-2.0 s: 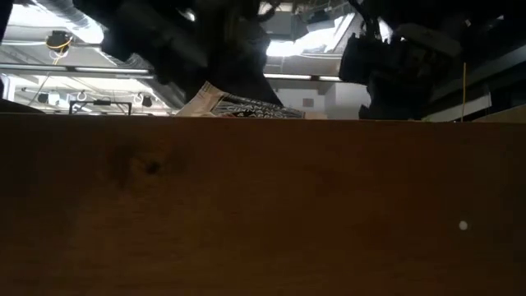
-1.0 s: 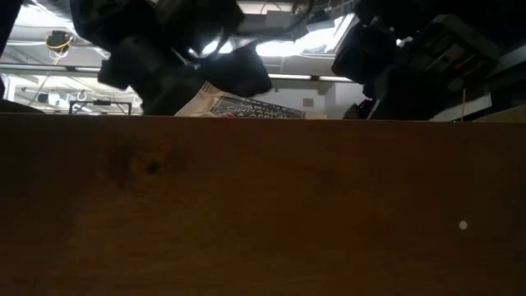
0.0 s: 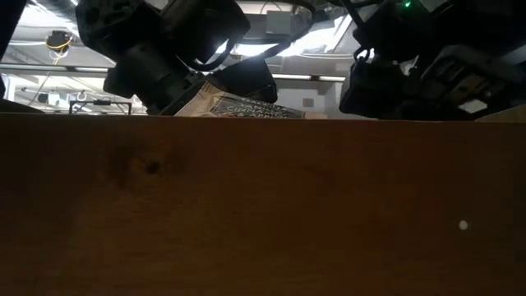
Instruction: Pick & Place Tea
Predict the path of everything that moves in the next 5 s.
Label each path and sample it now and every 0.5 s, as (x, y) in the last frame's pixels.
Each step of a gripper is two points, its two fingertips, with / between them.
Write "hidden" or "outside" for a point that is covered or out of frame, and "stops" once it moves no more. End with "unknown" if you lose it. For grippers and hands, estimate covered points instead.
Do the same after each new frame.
beige Ahmad tea packet: hidden hidden hidden hidden hidden hidden hidden hidden (299, 115) (293, 114) (278, 116)
robot's left gripper: (268, 230)/(268, 230) (285, 217)/(285, 217) (286, 217)/(286, 217) (288, 214)/(288, 214) (299, 175)/(299, 174) (303, 94)/(305, 87) (285, 127)/(290, 110) (284, 129)/(288, 113) (287, 117)/(287, 114) (283, 122)/(283, 121) (269, 133)/(269, 133)
robot's right gripper: (390, 201)/(377, 210) (385, 202)/(374, 212) (360, 208)/(349, 218) (331, 207)/(329, 213) (331, 210)/(331, 211) (324, 161)/(324, 161) (322, 138)/(322, 138) (323, 137)/(323, 137) (316, 131)/(315, 132) (320, 133)/(318, 136) (313, 135)/(313, 139)

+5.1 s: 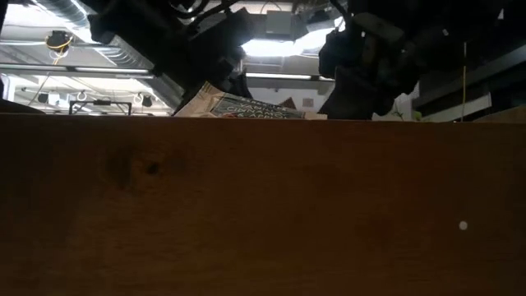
beige Ahmad tea packet: (275, 116) (255, 104) (248, 90) (248, 83) (254, 81) (265, 92) (270, 111) (262, 105) (259, 103) (256, 102) (253, 75)
robot's left gripper: (267, 128)/(267, 128) (249, 103)/(248, 104) (238, 89)/(238, 90) (249, 74)/(249, 75) (251, 73)/(250, 77) (258, 70)/(262, 83) (252, 92)/(259, 92) (261, 104)/(267, 93) (264, 100)/(267, 94) (266, 95)/(267, 95) (264, 93)/(264, 93)
robot's right gripper: (309, 134)/(309, 138) (275, 99)/(281, 118) (266, 68)/(269, 94) (265, 64)/(267, 84) (267, 80)/(267, 81) (272, 99)/(272, 100) (280, 118)/(280, 118) (278, 108)/(278, 108) (278, 107)/(278, 107) (278, 106)/(278, 107) (287, 111)/(286, 123)

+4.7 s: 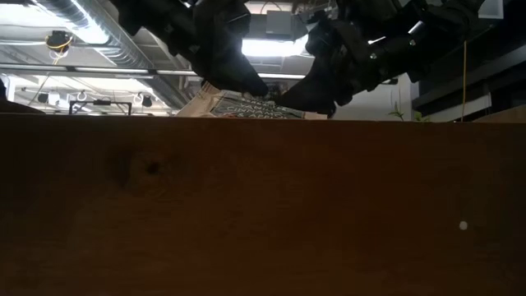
beige Ahmad tea packet: (255, 101) (252, 58) (249, 15) hidden hidden (238, 99) (240, 107) (240, 122) (238, 132) stops
robot's left gripper: (266, 93)/(266, 93) (261, 87)/(261, 87) (243, 11)/(243, 10) outside outside (252, 77)/(252, 77) (249, 79)/(249, 77) (248, 90)/(251, 65) (249, 129)/(252, 114) (208, 165)/(210, 167) (192, 181)/(193, 185)
robot's right gripper: (278, 105)/(278, 108) (308, 127)/(304, 145) (318, 139)/(316, 158) (318, 144)/(318, 162) (326, 148)/(325, 165) (335, 156)/(332, 171) (335, 156)/(332, 172) (335, 156)/(332, 172) (335, 156)/(332, 172) (326, 161)/(326, 171) (303, 136)/(304, 149)

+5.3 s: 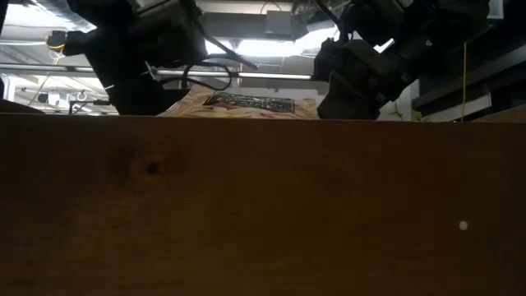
robot's left gripper: (185, 181)/(187, 185) (197, 187)/(198, 190) (197, 193)/(196, 198) (193, 194)/(193, 194) (191, 198)/(191, 198) (181, 207)/(181, 207) (184, 206)/(184, 206) (189, 204)/(189, 204) stops
robot's right gripper: (303, 136)/(303, 148) (302, 135)/(303, 148) (302, 136)/(303, 148) (302, 136)/(303, 148) (303, 136)/(302, 147) (319, 125)/(309, 142) (291, 162)/(292, 181) (247, 181)/(252, 200) (234, 177)/(242, 192) (234, 177)/(243, 192) (218, 185)/(226, 202)

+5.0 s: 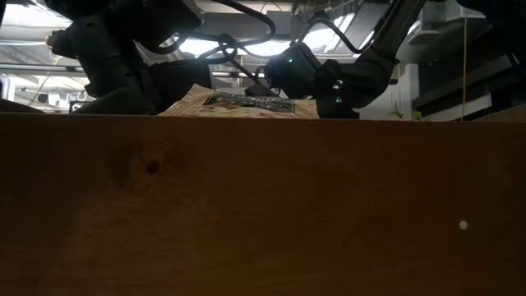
red-orange tea packet: hidden hidden hidden hidden (306, 123) (316, 104) (339, 84) (351, 51) (353, 32) (354, 19) (352, 21)
robot's left gripper: (189, 204)/(189, 204) (189, 204)/(189, 204) (189, 204)/(189, 204) (199, 198)/(199, 198) (234, 172)/(234, 172) (272, 137)/(273, 136) (300, 99)/(301, 98) (311, 32)/(312, 30) (307, 30)/(313, 16) (323, 25)/(332, 6) (336, 27)/(346, 10)
robot's right gripper: (218, 185)/(226, 202) (223, 193)/(225, 196) (231, 186)/(231, 187) (266, 145)/(266, 145) (311, 123)/(310, 123) (332, 101)/(332, 101) (358, 83)/(358, 84) (370, 48)/(369, 49) (370, 33)/(370, 34) (372, 22)/(372, 23) (371, 24)/(371, 25)

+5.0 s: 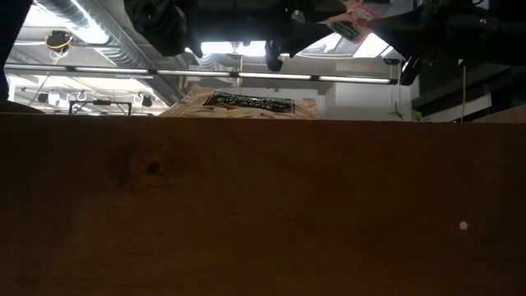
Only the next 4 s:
red-orange tea packet: (352, 21) (345, 21) (344, 26) (338, 46) (310, 61) (279, 94) (266, 99) (271, 95) (271, 97)
robot's left gripper: (336, 27)/(346, 10) (336, 31)/(342, 20) (345, 27)/(345, 26) (331, 49)/(331, 48) (307, 60)/(307, 59) (270, 91)/(270, 91) (248, 103)/(248, 103) (262, 96)/(261, 95) (262, 98)/(262, 97)
robot's right gripper: (371, 24)/(371, 25) (357, 23)/(357, 24) (355, 34)/(354, 36) (360, 29)/(354, 45) (345, 48)/(340, 64) (317, 65)/(309, 84) (289, 75)/(284, 92) (288, 80)/(285, 88) (288, 89)/(288, 89)

